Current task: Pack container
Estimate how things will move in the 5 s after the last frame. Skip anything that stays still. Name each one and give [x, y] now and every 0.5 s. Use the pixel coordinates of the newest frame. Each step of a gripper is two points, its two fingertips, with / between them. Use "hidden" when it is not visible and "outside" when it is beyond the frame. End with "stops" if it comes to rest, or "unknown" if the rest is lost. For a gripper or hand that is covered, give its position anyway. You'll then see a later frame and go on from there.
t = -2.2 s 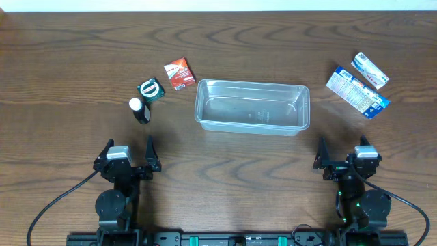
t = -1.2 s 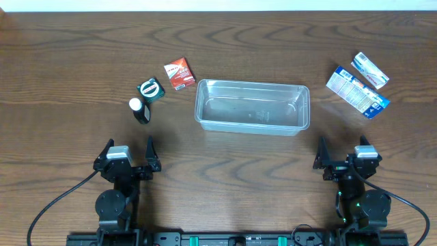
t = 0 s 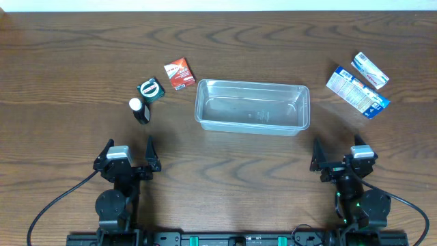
blue Kool Fever box: [358, 92] [358, 92] [358, 92] [358, 92] [358, 93] [352, 84] [337, 58] [274, 92] [268, 101] [267, 103] [274, 101]
robot's right gripper: [315, 139]/[352, 136] [329, 116]/[367, 116] [336, 76]/[375, 70] [347, 88]/[382, 81] [346, 93]/[365, 89] [360, 89]/[360, 89] [339, 62]/[339, 62] [277, 95]/[277, 95] [269, 103]/[269, 103] [268, 104]/[268, 104] [276, 100]/[276, 100]

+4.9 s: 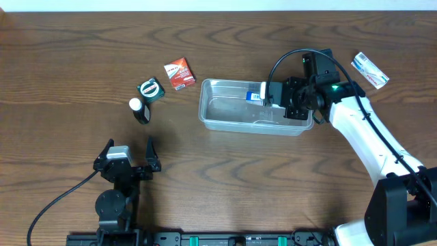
blue Kool Fever box: [274, 101] [274, 103] [274, 103] [276, 102] [275, 110] stops
robot's right gripper: [276, 100]/[276, 100] [275, 101]/[275, 101] [273, 100]/[273, 100] [277, 99]/[277, 98] [274, 117]/[278, 85] [277, 96]/[290, 59] [290, 81]/[320, 53] [355, 69]/[395, 61] [364, 64]/[403, 57] [359, 70]/[395, 61] [358, 70]/[391, 63]

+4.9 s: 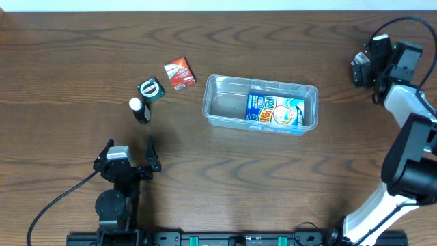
small white medicine box: [370, 70] [370, 70] [370, 70] [368, 70] [370, 70] [363, 46] [312, 56] [289, 79] [281, 92] [282, 94] [285, 94]
robot's right gripper: [358, 69]/[392, 61] [370, 71]/[392, 68] [367, 70]/[387, 67] [365, 72]/[378, 70] [370, 72]/[372, 72] [371, 45]/[372, 45] [307, 65]/[308, 65] [290, 86]/[290, 85] [283, 96]/[284, 96] [279, 99]/[279, 98] [283, 96]/[283, 95]

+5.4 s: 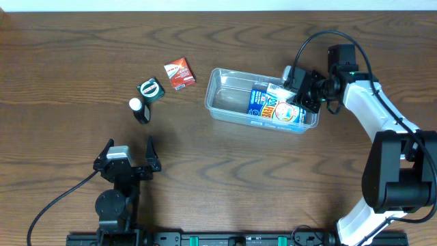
clear plastic container: [262, 100] [264, 96] [264, 94] [264, 94] [264, 94] [264, 94] [264, 94] [264, 95] [264, 97] [268, 94] [273, 89]
blue Kool Fever box: [277, 107] [278, 102] [278, 100] [279, 99] [279, 99] [279, 99] [279, 100] [279, 101] [279, 103] [282, 100] [286, 96]
small white medicine box: [287, 94] [287, 87] [287, 85] [287, 84] [287, 84] [287, 84] [288, 85] [289, 87] [289, 88] hidden hidden
robot's right gripper: [287, 102]/[293, 88] [285, 105]/[296, 80] [286, 94]/[303, 65] [278, 104]/[295, 78] [274, 109]/[299, 99] [267, 115]/[294, 109] [270, 108]/[298, 102] [270, 112]/[298, 109] [273, 121]/[301, 116] [290, 109]/[320, 106] [287, 101]/[317, 94]

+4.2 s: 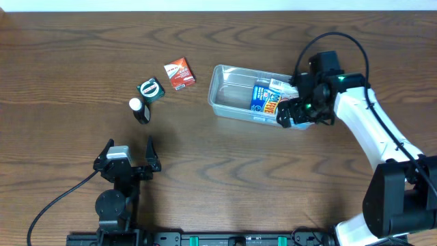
clear plastic container: [264, 97] [270, 92] [275, 87] [281, 82] [281, 85] [281, 89] [282, 91] stops
blue Kool Fever box: [279, 103] [284, 98] [288, 94] [292, 89] [293, 91] [293, 93] stops
small white medicine box: [290, 89] hidden hidden hidden hidden [303, 79] stops
robot's left gripper: [113, 141]/[149, 137] [113, 141]/[149, 137] [113, 141]/[149, 137] [113, 141]/[149, 137] [113, 141]/[149, 137] [113, 141]/[149, 137] [113, 141]/[149, 137] [113, 141]/[149, 137] [113, 141]/[149, 137] [113, 141]/[149, 137] [127, 137]/[162, 139]
robot's right gripper: [278, 120]/[307, 115] [292, 101]/[322, 97] [280, 91]/[310, 83] [239, 81]/[267, 74] [235, 87]/[263, 81] [236, 94]/[264, 88] [232, 101]/[259, 95] [237, 84]/[264, 78] [309, 56]/[340, 61] [373, 69]/[403, 85] [381, 71]/[411, 88]

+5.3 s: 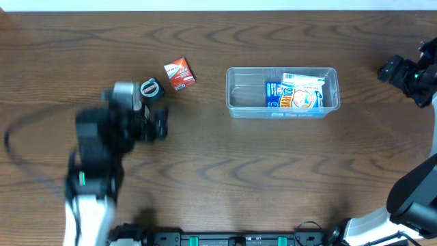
small red box: [180, 74] [180, 74] [180, 74] [180, 74] [180, 74] [180, 74] hidden hidden hidden [226, 53] [275, 73]
robot's left gripper: [131, 103]/[166, 105] [165, 68]/[192, 67] [165, 58]/[196, 52] [166, 69]/[194, 60] [167, 76]/[194, 67] [165, 81]/[191, 70] [164, 82]/[190, 71] [170, 81]/[186, 75] [170, 77]/[186, 72] [216, 58]/[233, 68] [280, 84]/[287, 102]

